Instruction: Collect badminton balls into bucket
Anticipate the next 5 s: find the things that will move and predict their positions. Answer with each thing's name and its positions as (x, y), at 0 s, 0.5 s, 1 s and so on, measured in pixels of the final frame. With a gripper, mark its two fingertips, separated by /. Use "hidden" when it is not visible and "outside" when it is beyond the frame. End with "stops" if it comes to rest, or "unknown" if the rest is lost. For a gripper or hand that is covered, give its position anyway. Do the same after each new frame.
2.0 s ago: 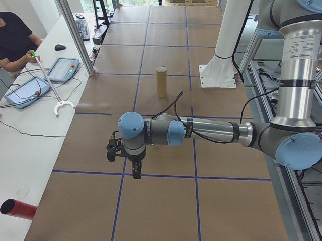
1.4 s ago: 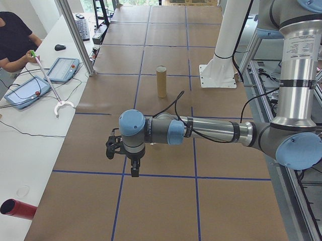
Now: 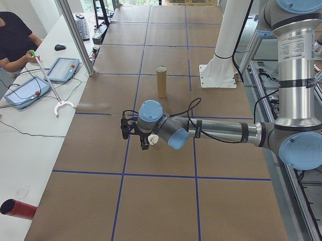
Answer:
white shuttlecock: (152, 138) (152, 138) (152, 138) (152, 138) (151, 137) (151, 135) (152, 133) (152, 130) (151, 119) (150, 105) (145, 88)
black robot gripper: (144, 149)/(146, 143) (147, 146)/(149, 139) (150, 143)/(152, 136) (152, 140)/(154, 133) (151, 139)/(153, 133) (151, 137)/(152, 133) (151, 134)/(153, 131) (152, 132)/(153, 128) (152, 121)/(153, 118) (151, 106)/(152, 103) (148, 88)/(148, 86)

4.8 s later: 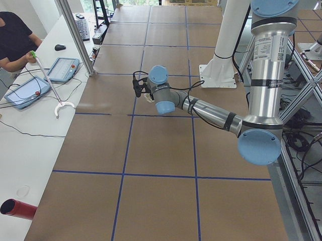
white shuttlecock: (149, 97) (141, 78) (142, 62) (144, 50) (150, 48) (155, 50) (158, 52) (156, 55) (156, 58) (158, 63) (160, 67)
black robot gripper: (151, 98)/(151, 96) (144, 77)/(145, 75) (144, 60)/(145, 58) (146, 47)/(148, 46) (152, 46)/(153, 46) (157, 49)/(159, 48) (161, 51)/(162, 51) (159, 54)/(161, 53) (159, 56)/(161, 56) (161, 58)/(163, 58) (162, 59)/(164, 59)

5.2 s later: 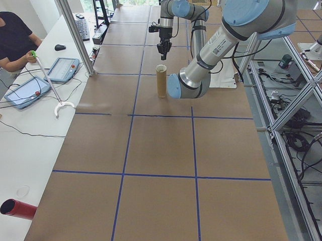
black robot gripper: (163, 60)/(165, 60) (159, 58)/(165, 57) (151, 63)/(160, 60) (135, 78)/(145, 73) (119, 94)/(130, 86) (114, 126)/(123, 121) (114, 167)/(121, 166) (127, 181)/(133, 179) (130, 181)/(135, 179) (133, 181)/(138, 178) (135, 180)/(139, 177)

